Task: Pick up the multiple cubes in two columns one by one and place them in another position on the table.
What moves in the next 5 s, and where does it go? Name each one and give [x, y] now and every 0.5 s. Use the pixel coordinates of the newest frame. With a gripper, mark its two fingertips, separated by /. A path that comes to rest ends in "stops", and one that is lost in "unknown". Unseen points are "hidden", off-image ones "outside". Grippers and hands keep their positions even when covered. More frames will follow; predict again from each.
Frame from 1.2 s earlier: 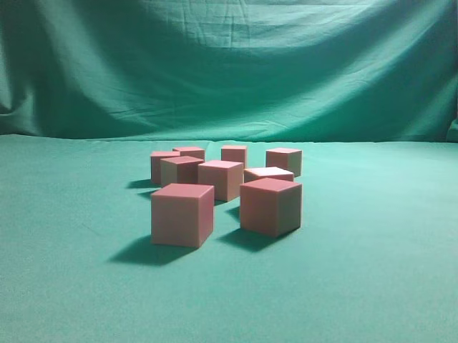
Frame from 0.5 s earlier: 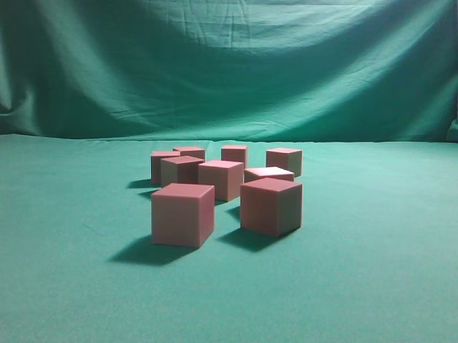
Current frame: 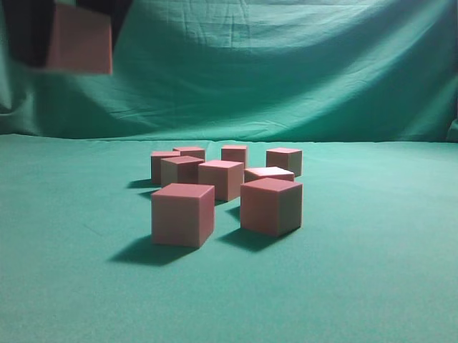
pink cube: [74, 39] [87, 90] [99, 141] [107, 175] [110, 186] [118, 188] [113, 201] [110, 209] stops
black gripper: [34, 64]/[102, 56] [50, 114]/[111, 104] [66, 164]/[121, 153] [76, 197]/[127, 185] [79, 209]/[129, 196] [87, 210]/[137, 197] [83, 216]/[135, 203] [60, 224]/[146, 205] [41, 209]/[154, 187] [54, 181]/[142, 167] outside

